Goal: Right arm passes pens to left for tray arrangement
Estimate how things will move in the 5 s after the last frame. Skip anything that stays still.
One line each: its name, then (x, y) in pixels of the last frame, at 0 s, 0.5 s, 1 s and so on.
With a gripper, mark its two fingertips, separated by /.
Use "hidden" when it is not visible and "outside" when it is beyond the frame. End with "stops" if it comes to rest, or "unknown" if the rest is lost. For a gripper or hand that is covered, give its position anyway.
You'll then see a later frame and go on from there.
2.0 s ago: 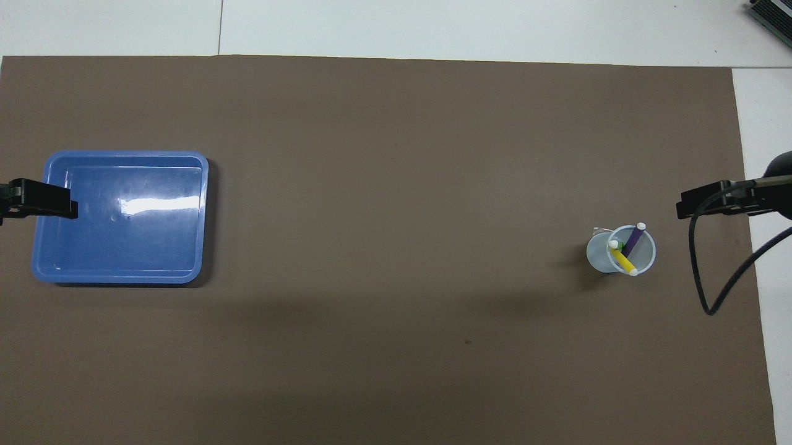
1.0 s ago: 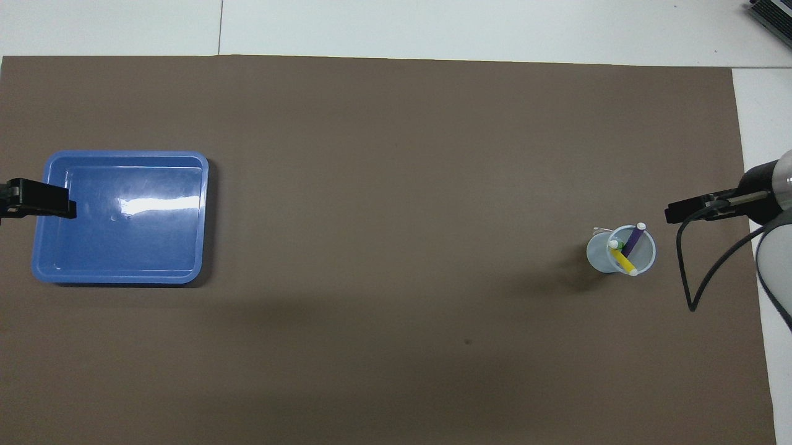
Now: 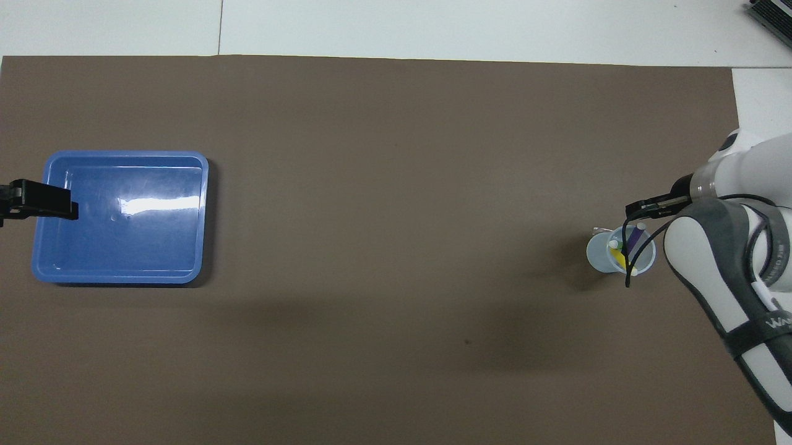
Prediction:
purple pen: (630, 244) (630, 244) (630, 244) (630, 244) (630, 244) (635, 244) (667, 230) (583, 211) (460, 198) (376, 211) (354, 225)
robot's left gripper: (70, 211)/outside (75, 217)/(3, 225) (76, 219)/(4, 226) (77, 230)/(6, 238) (106, 232)/(36, 248) (219, 237)/(174, 282) (267, 221)/(261, 286) (261, 212)/(268, 280) (280, 212)/(293, 279) (330, 214)/(353, 277) (349, 208)/(377, 267)
robot's right gripper: (660, 209)/(629, 214) (653, 219)/(622, 224) (647, 222)/(626, 225) (647, 224)/(628, 227) (646, 225)/(628, 228) (644, 227)/(636, 229) (689, 206)/(679, 208) (606, 186)/(598, 184) (481, 175)/(472, 169) (398, 200)/(389, 194) (379, 213)/(370, 208)

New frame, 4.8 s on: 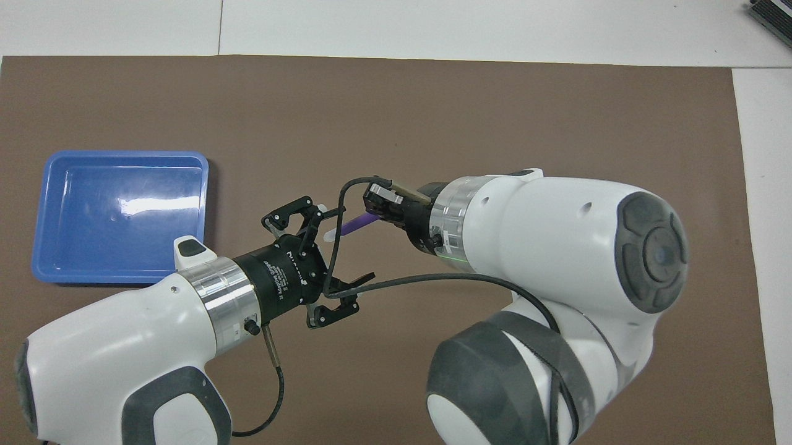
purple pen: (354, 225) (354, 225) (357, 230) (367, 236) (370, 247) (337, 268) (262, 288) (173, 286) (130, 267) (137, 241) (151, 229)
robot's left gripper: (341, 210)/(368, 271) (359, 212)/(384, 265) (361, 216)/(372, 237) (366, 221)/(371, 231) (378, 231)/(382, 242) (347, 253)/(346, 264) (266, 290)/(259, 297) (176, 289)/(166, 292) (134, 273)/(124, 274) (142, 245)/(133, 246) (157, 232)/(148, 233)
robot's right gripper: (383, 211)/(373, 205) (381, 212)/(372, 206) (384, 216)/(375, 210) (389, 218)/(376, 210) (451, 212)/(401, 189) (568, 197)/(518, 208) (622, 209)/(587, 239) (624, 221)/(601, 246) (625, 229)/(610, 249) (625, 230)/(610, 249) (619, 234)/(612, 242)

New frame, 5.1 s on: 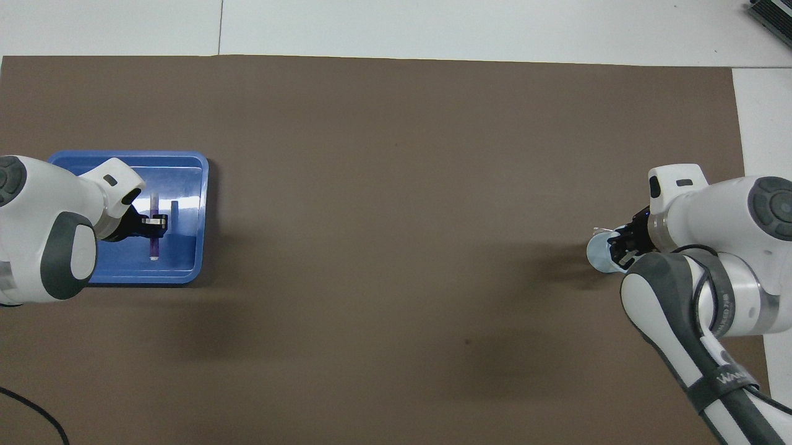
green pen: hidden (636, 244) (651, 224) (552, 215) (423, 209) (357, 215) (354, 219) (354, 219) (354, 219) (354, 219) (358, 225)
robot's left gripper: (158, 231)/(150, 231) (167, 225)/(159, 225) (178, 223)/(145, 226) (179, 210)/(134, 221) (228, 189)/(196, 232) (264, 170)/(258, 228) (299, 172)/(312, 231) (346, 200)/(365, 255) (370, 205)/(388, 251) (367, 203)/(385, 250) (371, 215)/(377, 230)
robot's right gripper: (618, 235)/(613, 241) (646, 224)/(641, 231) (669, 203)/(660, 209) (583, 193)/(574, 192) (451, 194)/(442, 188) (388, 208)/(379, 202) (385, 211)/(377, 206) (386, 212)/(377, 207) (386, 212)/(377, 207) (386, 212)/(378, 207) (388, 219)/(379, 214)

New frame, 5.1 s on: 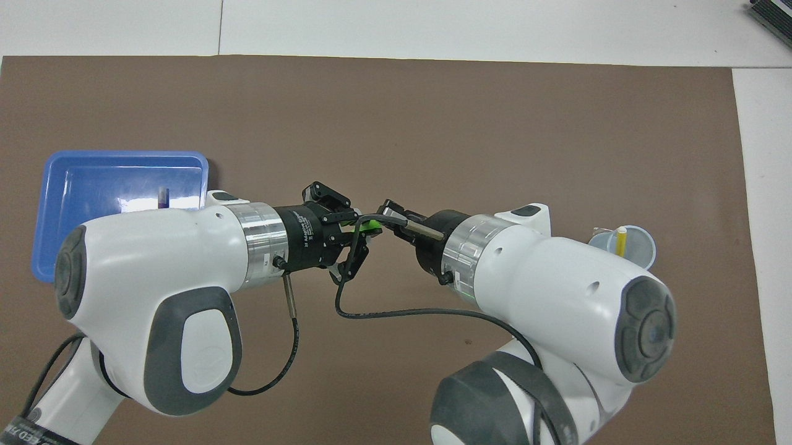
green pen: (359, 227) (366, 233) (363, 235) (293, 250) (212, 276) (142, 274) (117, 252) (117, 238) (126, 229) stops
yellow pen: (620, 247) (620, 247) hidden (620, 247) hidden hidden hidden hidden (647, 246) (590, 225) (429, 187)
robot's left gripper: (372, 218)/(376, 228) (378, 224)/(382, 235) (370, 226)/(373, 237) (308, 241)/(306, 252) (223, 279)/(216, 286) (145, 284)/(135, 286) (119, 260)/(110, 261) (122, 242)/(113, 243) (131, 234)/(123, 235) (134, 230)/(125, 231) (148, 229)/(108, 233)
robot's right gripper: (389, 219)/(380, 214) (403, 220)/(380, 206) (464, 230)/(415, 214) (578, 223)/(532, 235) (629, 230)/(597, 248) (638, 223)/(608, 242) (632, 227)/(607, 242) (623, 231)/(616, 236) (646, 223)/(638, 228) (610, 202)/(601, 204) (450, 164)/(441, 159)

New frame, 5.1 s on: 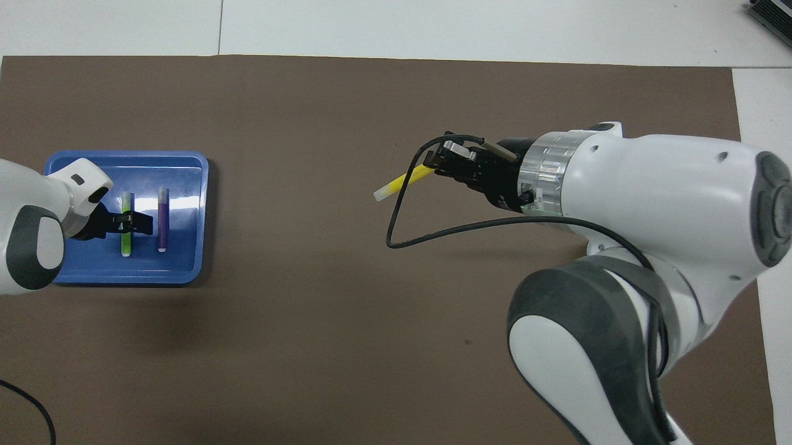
yellow pen: (405, 182) (360, 187) (352, 191) (344, 196) (341, 200) (338, 204) stops
robot's left gripper: (147, 228)/(104, 232) (147, 210)/(101, 231) (226, 194)/(200, 241) (259, 188)/(255, 242) (284, 181)/(291, 239) (327, 191)/(342, 246) (336, 199)/(352, 249) (332, 189)/(351, 238) (341, 191)/(358, 235) (345, 199)/(351, 214) (346, 202)/(350, 212)
robot's right gripper: (437, 166)/(428, 160) (387, 180)/(379, 173) (374, 188)/(366, 183) (374, 189)/(366, 183) (364, 198)/(355, 193) stops

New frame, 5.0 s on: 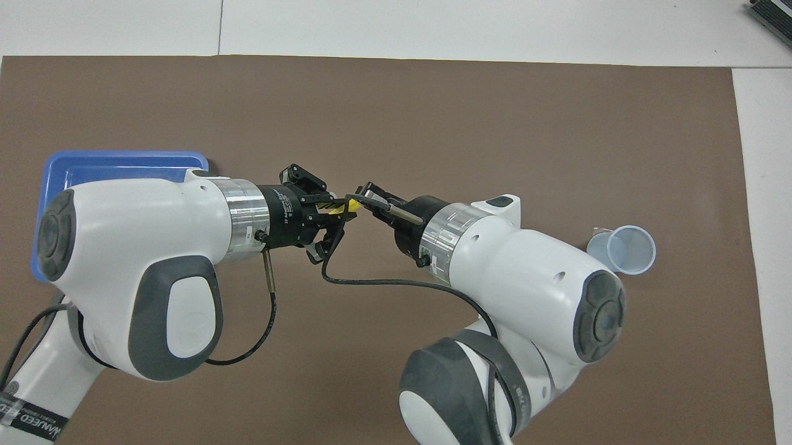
yellow pen: (337, 209) (328, 209) (284, 218) (209, 235) (127, 249) (91, 241) (89, 229) (99, 225) (96, 223) (88, 223) (88, 221)
robot's left gripper: (346, 202)/(350, 212) (339, 199)/(342, 209) (288, 208)/(288, 219) (219, 233)/(213, 242) (133, 249)/(124, 253) (97, 244)/(87, 246) (94, 233)/(85, 233) (101, 229)/(93, 229) (100, 225)/(92, 225) (89, 227)/(80, 227) (90, 223)/(81, 224)
robot's right gripper: (368, 200)/(358, 194) (388, 208)/(353, 185) (440, 215)/(391, 197) (538, 206)/(481, 204) (637, 202)/(574, 213) (651, 205)/(589, 216) (671, 209)/(609, 216) (699, 206)/(636, 212) (713, 204)/(648, 210) stops

